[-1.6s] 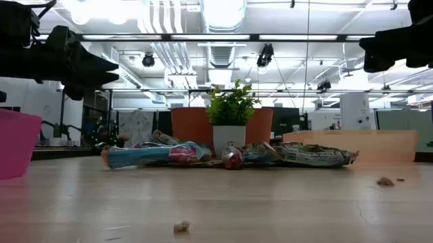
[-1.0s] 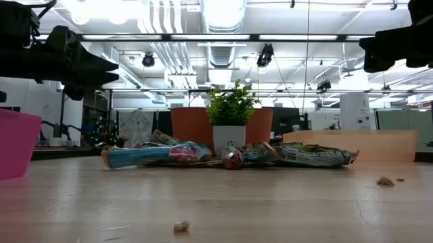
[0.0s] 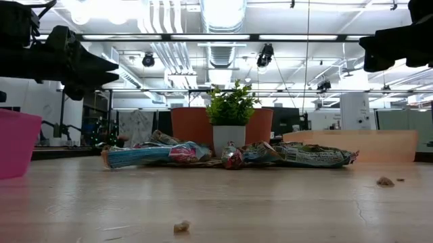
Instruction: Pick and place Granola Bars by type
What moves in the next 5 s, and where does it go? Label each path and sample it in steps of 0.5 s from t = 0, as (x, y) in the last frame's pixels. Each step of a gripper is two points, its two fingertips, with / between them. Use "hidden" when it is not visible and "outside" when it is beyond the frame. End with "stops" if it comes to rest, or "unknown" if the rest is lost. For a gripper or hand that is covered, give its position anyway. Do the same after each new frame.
robot's right gripper: (372, 37)/(360, 42) (382, 6)/(365, 17) outside outside outside (293, 35)/(299, 43) (286, 79)/(289, 83) (300, 123)/(300, 123) (313, 147)/(312, 145) (312, 162)/(312, 158) (311, 169)/(310, 166)

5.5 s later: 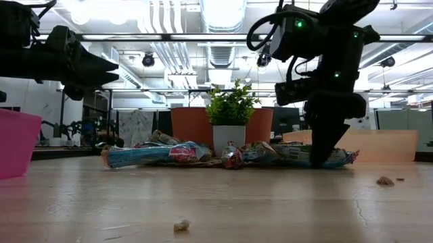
blue granola bar with white label: (315, 156) (304, 120) (307, 82) (326, 54) (300, 51) (273, 60) (256, 74) (250, 93) (245, 105) hidden hidden
robot's right gripper: (315, 165)/(315, 165) (308, 131)/(308, 131) (302, 89)/(302, 89) (327, 59)/(327, 59) (296, 58)/(296, 58) (263, 65)/(263, 65) (252, 80)/(252, 80) (249, 105)/(249, 105) (248, 124)/(248, 124) (251, 131)/(251, 131) (252, 136)/(252, 136)

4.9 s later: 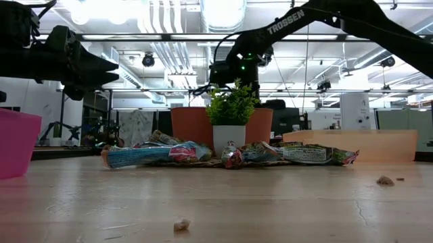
robot's right gripper: (252, 137)/(252, 137) (250, 137)/(254, 136) (246, 134)/(257, 133) (240, 109)/(253, 108) (240, 87)/(251, 87) (242, 56)/(251, 59) (275, 36)/(280, 43) (301, 89)/(302, 90) (304, 130)/(305, 128) (313, 158)/(313, 153) (313, 168)/(312, 165)

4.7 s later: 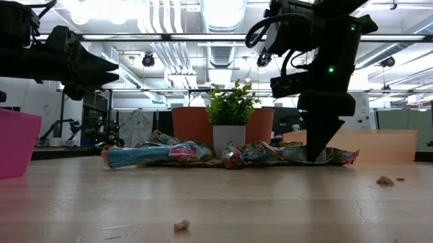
green granola bar with white label: (301, 154) (301, 154) (301, 154) (301, 154) (301, 154) (301, 154) (301, 154) (301, 154) (301, 153) (300, 128) (297, 85)
robot's right gripper: (308, 159)/(309, 154) (312, 168)/(312, 167) (308, 165)/(308, 165) (306, 161)/(306, 161) (304, 155)/(304, 155) (299, 144)/(301, 138) (317, 151)/(318, 141) (313, 165)/(314, 156) (319, 166)/(319, 164) (330, 140)/(330, 140) (319, 92)/(319, 92)

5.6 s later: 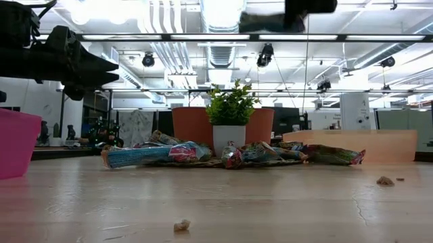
green granola bar with white label: (272, 23) (235, 16) (218, 53) (224, 93) hidden hidden hidden hidden hidden hidden hidden
robot's right gripper: (288, 29)/(289, 30) (244, 23)/(244, 24) (221, 61)/(222, 62) (223, 100)/(223, 100) (234, 127)/(235, 127) (239, 136)/(240, 136) (233, 140)/(235, 140) (229, 136)/(237, 136) (227, 108)/(236, 109) (224, 73)/(238, 77) (249, 52)/(259, 57)

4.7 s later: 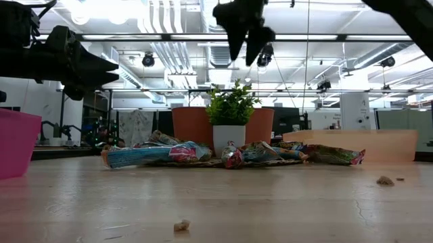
dark blue and brown granola bar: (283, 150) (283, 150) (283, 150) (283, 150) (283, 150) (286, 149) (286, 149) (283, 144) (288, 104) (275, 52) (232, 31)
robot's right gripper: (236, 59)/(249, 65) (268, 61)/(275, 63) (273, 106)/(280, 101) (270, 133)/(280, 124) (274, 150)/(284, 139) (279, 155)/(289, 145) (282, 154)/(287, 148) (282, 143)/(282, 143) (289, 102)/(289, 102) (274, 50)/(274, 51) (223, 28)/(224, 28)

